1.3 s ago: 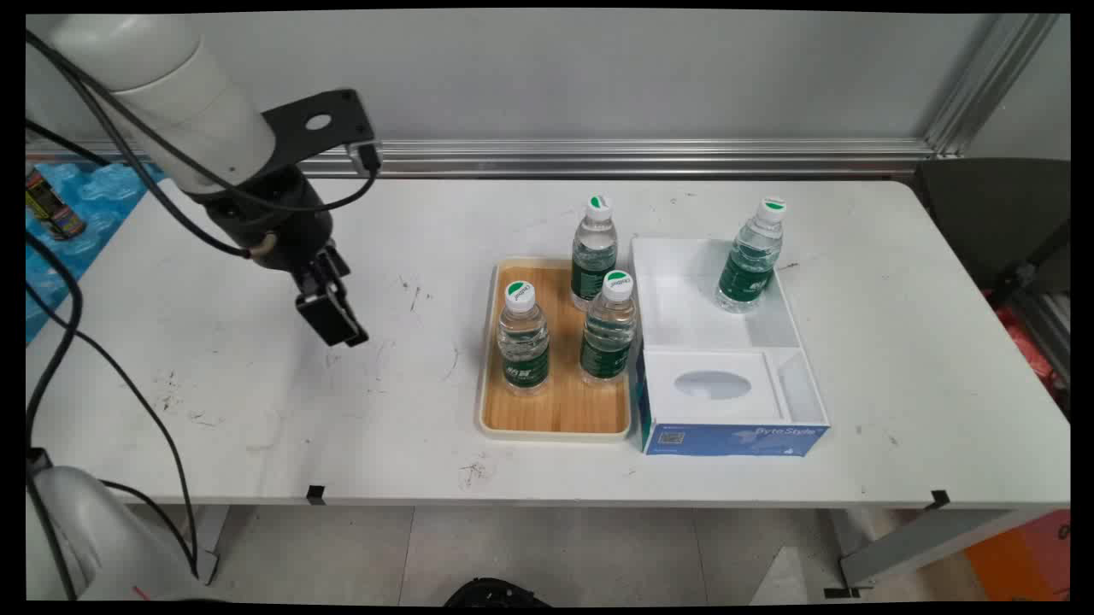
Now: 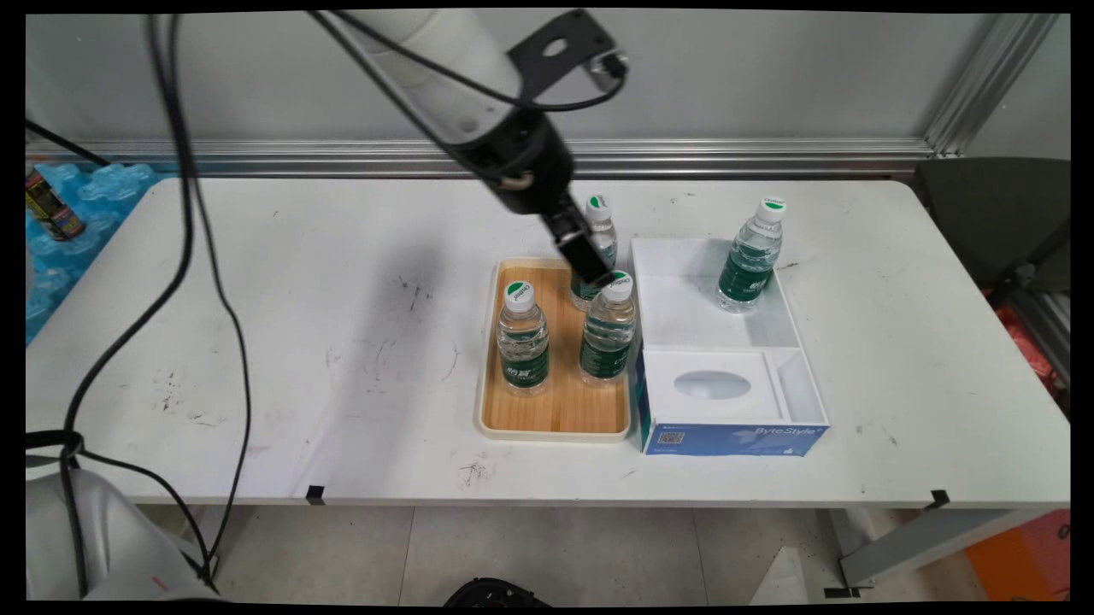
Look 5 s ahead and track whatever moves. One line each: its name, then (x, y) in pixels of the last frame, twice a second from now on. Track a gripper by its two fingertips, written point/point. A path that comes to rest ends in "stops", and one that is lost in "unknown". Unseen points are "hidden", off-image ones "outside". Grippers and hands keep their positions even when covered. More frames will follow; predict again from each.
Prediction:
water bottle with green label: (749, 260) (749, 260) (749, 260) (749, 260) (749, 260) (750, 258) (752, 257) (758, 250) (752, 233) (713, 225) (671, 226)
black robot gripper: (593, 282)/(607, 282) (674, 258)/(685, 257) (709, 254)/(710, 248) (741, 255)/(734, 244) (759, 259)/(749, 244) (767, 261)/(757, 244) (772, 261)/(763, 243) (780, 253)/(770, 236) (775, 238)/(767, 222) (735, 233)/(731, 218) (693, 235)/(691, 220)

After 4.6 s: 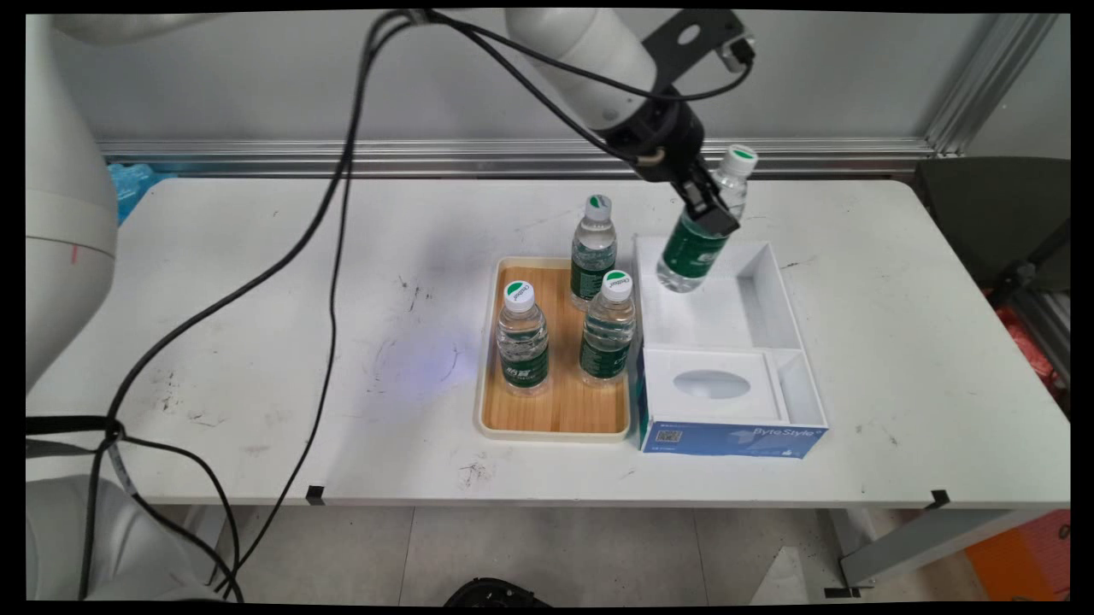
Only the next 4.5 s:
water bottle with green label: (704, 224) (663, 227) (622, 230) (584, 230) (544, 225) (518, 222) (523, 227) (525, 250) (531, 257) (535, 260)
black robot gripper: (727, 232)/(723, 217) (684, 236)/(683, 220) (642, 239)/(644, 223) (602, 238)/(606, 223) (563, 235)/(569, 216) (536, 232)/(542, 211) (540, 235)/(545, 211) (540, 255)/(546, 231) (544, 264)/(549, 236) (549, 270)/(554, 237)

